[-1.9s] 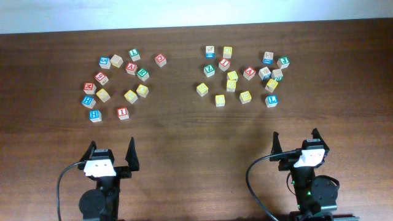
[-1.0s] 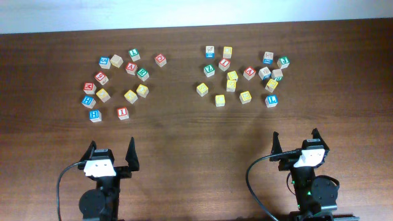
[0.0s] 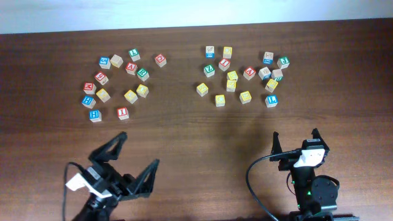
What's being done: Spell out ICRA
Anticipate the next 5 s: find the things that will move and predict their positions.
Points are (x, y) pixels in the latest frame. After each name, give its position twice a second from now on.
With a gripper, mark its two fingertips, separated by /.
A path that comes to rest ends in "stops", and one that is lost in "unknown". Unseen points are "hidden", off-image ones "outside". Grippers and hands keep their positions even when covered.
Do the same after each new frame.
red letter I block: (123, 114) (123, 114) (123, 114) (123, 114) (123, 114) (127, 114) (138, 114) (171, 135) (181, 144) stops
robot's left gripper: (124, 131)/(152, 154) (102, 127)/(137, 125) (110, 123)/(133, 116) (112, 119)/(131, 113) (114, 114)/(132, 111) (125, 115)/(131, 114) (133, 113)/(138, 112) (173, 134)/(179, 134) (174, 145)/(186, 145) (176, 144)/(183, 144) (175, 138)/(183, 137)

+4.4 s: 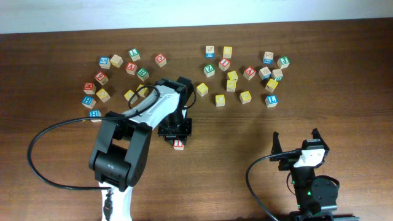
red letter I block: (179, 144) (180, 142) (182, 140) (184, 138) (183, 138) (182, 138) (181, 138) stops
robot's left gripper: (176, 144)/(183, 144) (176, 138)/(183, 138) (177, 138)/(184, 138) (180, 137)/(187, 136) (180, 136)/(187, 136) (178, 135)/(186, 135) (172, 140)/(187, 139) (176, 139)/(184, 138) (176, 137)/(183, 137) (172, 136)/(185, 135) (138, 99)/(168, 93)

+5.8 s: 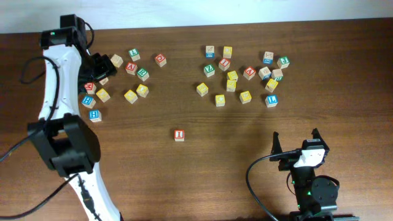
robot's left gripper: (88, 91)/(112, 77) (93, 91)/(115, 78) (113, 84)/(137, 72) (115, 90)/(138, 79) (101, 85)/(126, 73) (90, 89)/(117, 76) (97, 91)/(119, 79) (97, 93)/(117, 81) (91, 87)/(113, 73) (91, 84)/(115, 72) (104, 83)/(131, 73)

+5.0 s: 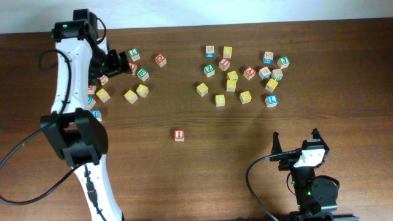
robot's left gripper: (104, 83)/(131, 73) (92, 80)/(120, 72) (66, 97)/(89, 78) (74, 107)/(95, 85) (73, 113)/(96, 92) stops
robot's right gripper: (275, 133)/(308, 130) (275, 133)/(308, 130) (275, 133)/(308, 130) (254, 144)/(283, 130) (252, 146)/(280, 126) (229, 93)/(238, 72) (232, 92)/(259, 87) (222, 93)/(241, 91) (213, 99)/(230, 99) (211, 100)/(225, 100) (215, 101)/(221, 101)

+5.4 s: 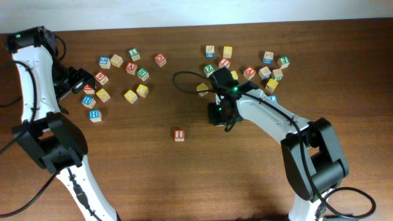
yellow letter C block: (220, 121) hidden hidden hidden (196, 136) stops
robot's left gripper: (70, 113)/(94, 93) (70, 113)/(94, 93) (70, 113)/(94, 93) (70, 113)/(94, 92) (70, 113)/(94, 93) (70, 113)/(94, 92) (107, 81)/(131, 69) (136, 64)/(156, 71) (140, 69)/(154, 76) (141, 74)/(150, 78) (143, 75)/(148, 77)
robot's right gripper: (214, 122)/(220, 121) (192, 133)/(199, 133) (191, 137)/(199, 136) (188, 135)/(200, 134) (214, 98)/(229, 100) (304, 78)/(333, 94) stops

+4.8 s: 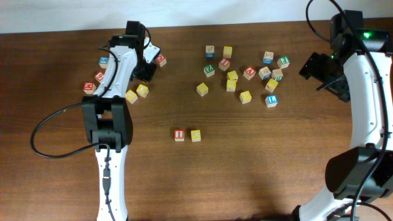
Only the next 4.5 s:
green letter R block: hidden hidden (185, 85) (222, 129) (213, 131) (213, 137) stops
robot's left gripper: (142, 75)/(149, 78) (143, 70)/(148, 71) (192, 82)/(197, 82) (219, 132)/(224, 133) (212, 131)/(217, 131) (209, 139)/(218, 139) (211, 137)/(217, 137) (208, 134)/(216, 134) (207, 121)/(217, 121) (114, 92)/(142, 81)
robot's right gripper: (307, 78)/(336, 95) (307, 78)/(336, 95) (307, 78)/(336, 95) (307, 78)/(336, 95) (307, 78)/(336, 95) (307, 78)/(336, 95) (307, 78)/(336, 95) (307, 78)/(336, 95) (307, 78)/(336, 95) (308, 67)/(336, 85)

